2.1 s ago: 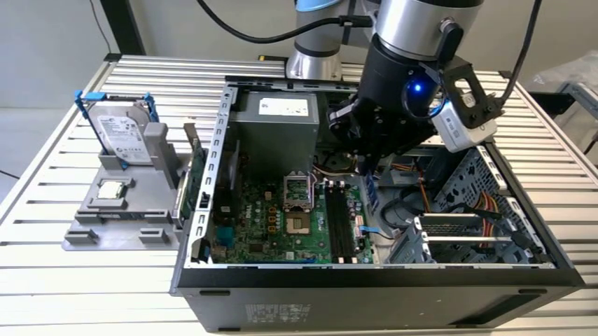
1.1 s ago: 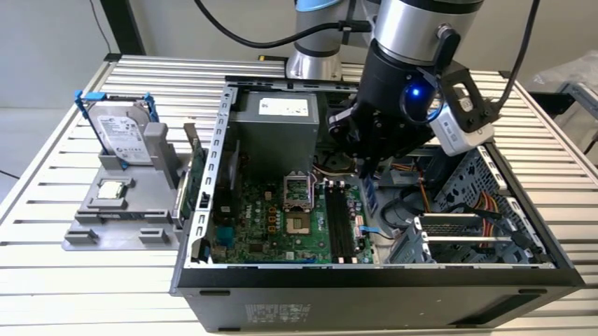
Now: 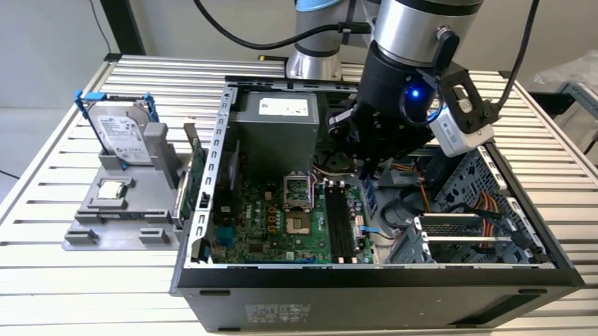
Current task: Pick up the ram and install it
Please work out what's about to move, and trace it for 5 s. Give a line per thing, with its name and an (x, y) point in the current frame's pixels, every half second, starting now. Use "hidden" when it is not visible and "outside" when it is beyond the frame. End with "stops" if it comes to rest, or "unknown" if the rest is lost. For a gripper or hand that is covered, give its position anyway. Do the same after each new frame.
blue RAM stick: (369, 191) (368, 193) (368, 195) (367, 196) (367, 197) (366, 198) (366, 199) (365, 200) stops

